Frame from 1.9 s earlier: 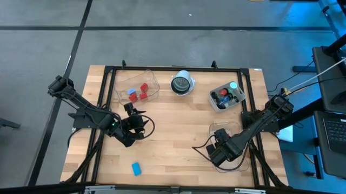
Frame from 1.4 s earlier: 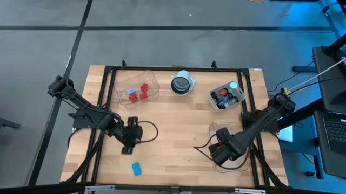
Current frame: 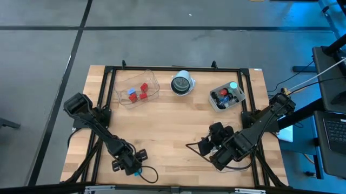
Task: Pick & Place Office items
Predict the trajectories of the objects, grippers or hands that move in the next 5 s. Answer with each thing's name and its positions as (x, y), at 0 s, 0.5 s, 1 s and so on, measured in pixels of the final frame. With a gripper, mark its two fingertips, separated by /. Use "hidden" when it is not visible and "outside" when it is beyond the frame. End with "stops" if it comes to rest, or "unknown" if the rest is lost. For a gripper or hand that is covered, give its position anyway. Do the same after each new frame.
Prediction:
teal digital timer: (136, 169) (139, 169) (144, 157) (152, 127) (160, 103) (163, 104) (167, 106) (168, 105) (169, 103) (172, 102) (182, 120)
robot's left gripper: (139, 164)/(131, 167) (138, 164)/(132, 167) (143, 157)/(139, 161) (152, 129)/(150, 133) (156, 99)/(158, 104) (157, 98)/(160, 104) (164, 103)/(166, 108) (164, 102)/(166, 108) (164, 100)/(167, 107) (161, 99)/(166, 109) (143, 89)/(149, 100)
robot's right gripper: (202, 138)/(209, 134) (202, 138)/(209, 133) (201, 137)/(208, 133) (195, 129)/(201, 124) (176, 111)/(183, 105) (167, 107)/(173, 99) (165, 107)/(172, 98) (167, 105)/(171, 100) (169, 103)/(171, 101) (171, 104)/(172, 102) (180, 121)/(181, 119)

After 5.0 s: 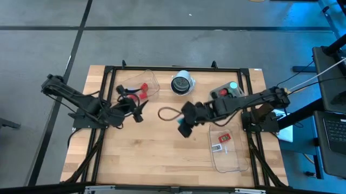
teal digital timer: (182, 120) hidden hidden hidden hidden hidden hidden hidden hidden hidden (228, 148)
robot's left gripper: (143, 89)/(149, 100) (133, 88)/(140, 98) (133, 88)/(139, 97) (132, 91)/(139, 100) (132, 91)/(139, 100) (132, 91)/(139, 100) (132, 91)/(139, 100) (132, 92)/(139, 101) (134, 92)/(139, 102) (119, 83)/(124, 91) (117, 87)/(120, 92)
robot's right gripper: (180, 121)/(181, 119) (203, 147)/(205, 145) (228, 141)/(230, 141) (230, 147)/(232, 147) (228, 146)/(231, 145) (227, 145)/(230, 144) (227, 145)/(230, 144) (226, 147)/(233, 145) (212, 139)/(217, 135) (212, 124)/(218, 118) (211, 117)/(217, 112)

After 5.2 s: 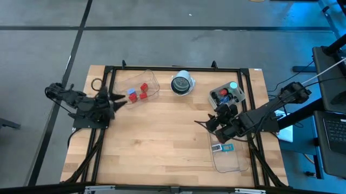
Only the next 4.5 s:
robot's left gripper: (125, 96)/(127, 101) (134, 105)/(134, 109) (136, 105)/(136, 108) (132, 97)/(133, 99) stops
robot's right gripper: (209, 114)/(215, 110) (202, 113)/(208, 109) (192, 113)/(196, 107) (193, 110)/(197, 105) (203, 101)/(206, 96) (209, 95)/(211, 91) (210, 93)/(212, 89) (212, 92)/(215, 88) (215, 88)/(220, 85) (213, 91)/(217, 87)

